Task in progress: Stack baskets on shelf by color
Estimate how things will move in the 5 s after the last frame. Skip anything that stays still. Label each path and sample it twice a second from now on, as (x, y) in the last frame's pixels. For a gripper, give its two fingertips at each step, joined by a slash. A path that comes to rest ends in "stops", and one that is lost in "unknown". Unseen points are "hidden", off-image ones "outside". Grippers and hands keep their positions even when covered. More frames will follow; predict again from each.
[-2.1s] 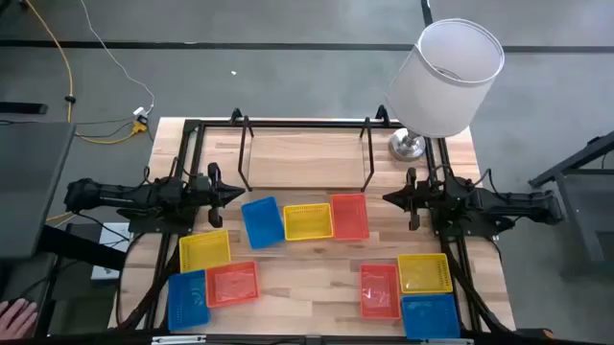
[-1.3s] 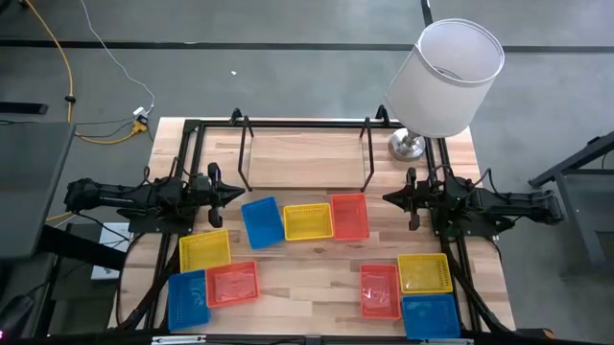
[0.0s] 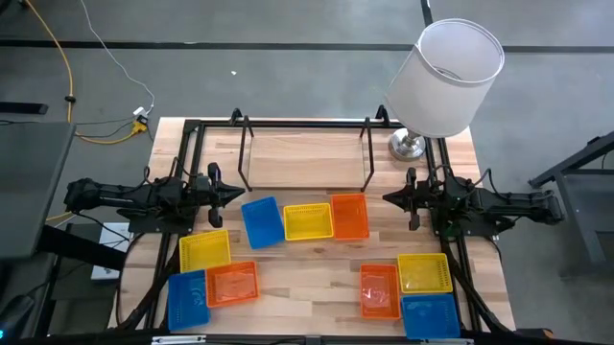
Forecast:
robot's left gripper: (245, 191)/(245, 191) (245, 191)/(245, 191) (245, 191)/(245, 191) (245, 191)/(245, 191) (245, 191)/(245, 191) (245, 191)/(245, 191) (245, 191)/(245, 191) (245, 191)/(245, 191) (245, 191)/(245, 191) (243, 191)/(243, 191) (253, 197)/(254, 207)

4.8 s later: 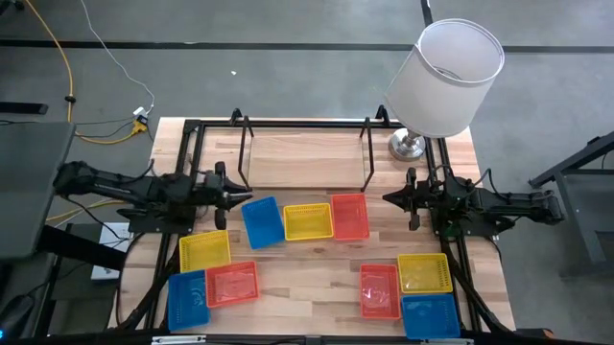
blue plastic basket: (263, 222) (263, 222) (263, 222) (260, 221) (276, 220) (273, 197) (270, 173) (271, 165) (272, 161) stops
robot's left gripper: (254, 191)/(254, 197) (251, 203)/(254, 215) (249, 199)/(253, 210) (250, 201)/(252, 207) (272, 193)/(272, 193) (270, 156)/(270, 156) (272, 147)/(272, 147) (276, 138)/(276, 140) (275, 135)/(275, 142) (286, 152)/(286, 159) (260, 196)/(258, 202)

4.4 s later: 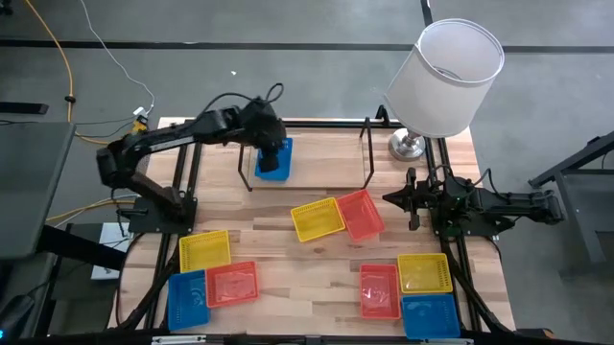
robot's left gripper: (284, 143)/(285, 150) (269, 192)/(267, 199) (245, 203)/(243, 210) (251, 206)/(250, 213) (254, 208)/(252, 215) (265, 211)/(264, 218) (227, 248)/(226, 260) (197, 273)/(196, 285) (191, 266)/(191, 277) (194, 262)/(194, 274) (203, 253)/(203, 264)
robot's right gripper: (382, 197)/(382, 197) (382, 197)/(382, 197) (383, 196)/(383, 196) (401, 182)/(401, 182) (392, 209)/(392, 209) (355, 227)/(355, 227) (343, 233)/(343, 233) (343, 232)/(343, 232) (342, 228)/(342, 228) stops

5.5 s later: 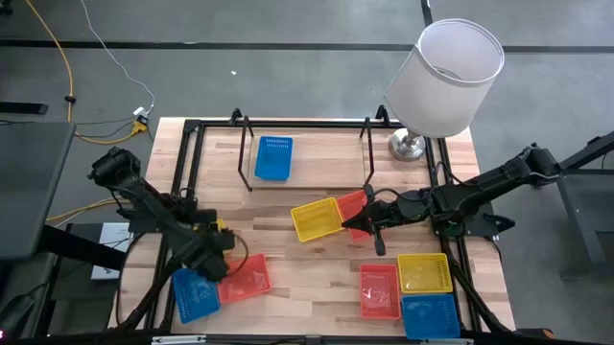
blue plastic basket: (196, 292) (196, 292) (196, 292) (196, 292) (196, 292) (192, 295) (189, 298) (226, 255) (263, 178) (273, 158) (276, 159)
yellow plastic basket: (203, 241) (208, 240) (220, 235) stops
robot's left gripper: (215, 232)/(215, 242) (235, 219)/(236, 223) (233, 234)/(232, 236) (195, 263)/(196, 275) (189, 256)/(192, 269) (191, 259)/(192, 269) (189, 270)/(189, 271) (222, 231)/(222, 231) (263, 144)/(263, 144) (273, 132)/(273, 132) (274, 134)/(273, 135)

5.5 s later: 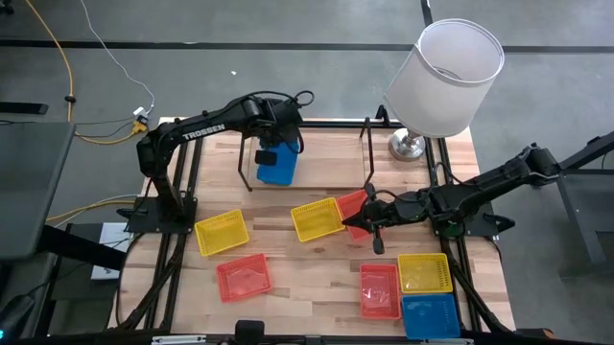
blue plastic basket: (276, 160) (278, 161) (278, 161) (269, 160) (261, 161) stops
blue plastic basket: (278, 161) (278, 161) (278, 161) (269, 160) (261, 161) stops
robot's left gripper: (275, 134)/(274, 138) (281, 142)/(281, 151) (306, 150)/(306, 151) (301, 150)/(301, 150) (303, 134)/(303, 134) (259, 111)/(259, 111) (224, 169)/(224, 169) (228, 174)/(228, 174) (224, 164)/(224, 164) (217, 154)/(217, 154) (210, 149)/(210, 149)

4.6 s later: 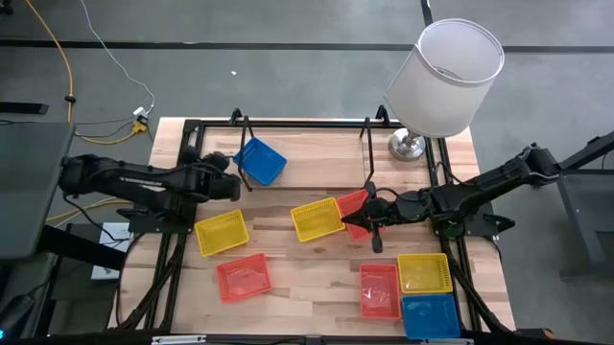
blue plastic basket: (260, 161) (260, 161) (261, 160) (267, 152) (268, 150) (268, 150) (268, 151) (269, 152) (270, 152) (274, 154) (278, 159)
blue plastic basket: (260, 161) (260, 161) (261, 160) (267, 152) (268, 150) (268, 150) (268, 151) (269, 152) (270, 152) (274, 154) (278, 159)
robot's left gripper: (217, 154)/(217, 154) (210, 149)/(210, 149) (211, 142)/(211, 142) (218, 136)/(218, 136) (208, 146)/(208, 146) (212, 168)/(212, 168) (243, 193)/(243, 193) (273, 151)/(273, 151) (279, 150)/(279, 150) (293, 162)/(293, 162) (282, 161)/(282, 161)

